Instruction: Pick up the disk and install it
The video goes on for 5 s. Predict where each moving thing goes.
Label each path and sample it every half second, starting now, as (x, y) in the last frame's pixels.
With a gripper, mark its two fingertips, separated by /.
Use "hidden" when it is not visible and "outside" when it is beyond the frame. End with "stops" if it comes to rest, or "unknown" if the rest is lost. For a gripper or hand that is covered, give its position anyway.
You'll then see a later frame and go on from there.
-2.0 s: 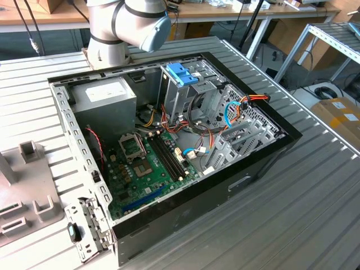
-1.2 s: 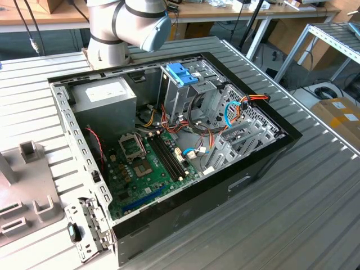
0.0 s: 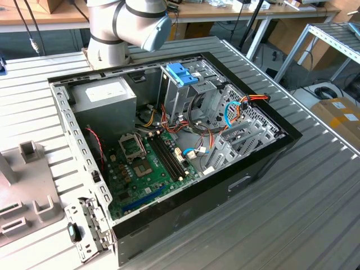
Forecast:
hard disk in blue caddy: (0, 26) (0, 26) (0, 26) (0, 25) (0, 23) (0, 19) (0, 20) stops

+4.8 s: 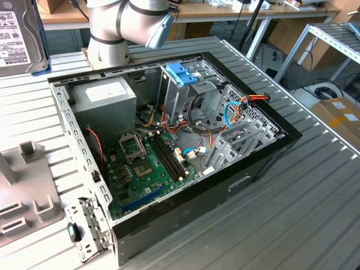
hard disk in blue caddy: (0, 21) (0, 22) (0, 23) (0, 23) (0, 24) (0, 25) (1, 26) (4, 26) (6, 27) (9, 28) (11, 29)

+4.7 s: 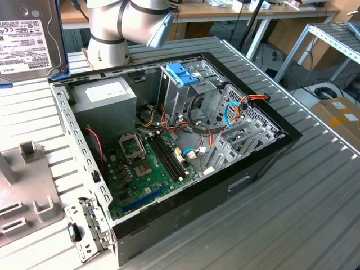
hard disk in blue caddy: (10, 28) (12, 29) (15, 29) (17, 30) (19, 30) (21, 31) (25, 31) (29, 32) (34, 32) (37, 33) (42, 33)
gripper: outside outside outside outside outside outside outside outside/(4, 19) (4, 6)/(9, 19) (10, 6)/(15, 20) (17, 7)/(23, 21)

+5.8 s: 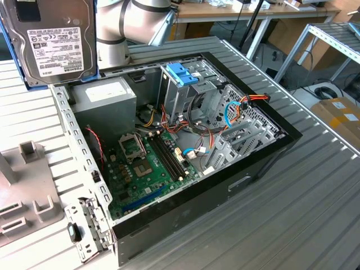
hard disk in blue caddy: (48, 35) (52, 35) (56, 36) (60, 37) (64, 38) (68, 39) (72, 40) (76, 40) (80, 41) (84, 42) (88, 43)
gripper: (23, 9)/(29, 22) (27, 10)/(33, 23) (32, 11)/(38, 24) (36, 12)/(42, 25) (39, 13)/(45, 26) (45, 15)/(51, 28) (48, 16)/(55, 28) (53, 17)/(59, 30) (58, 18)/(65, 31) (63, 19)/(70, 32) (67, 20)/(74, 33)

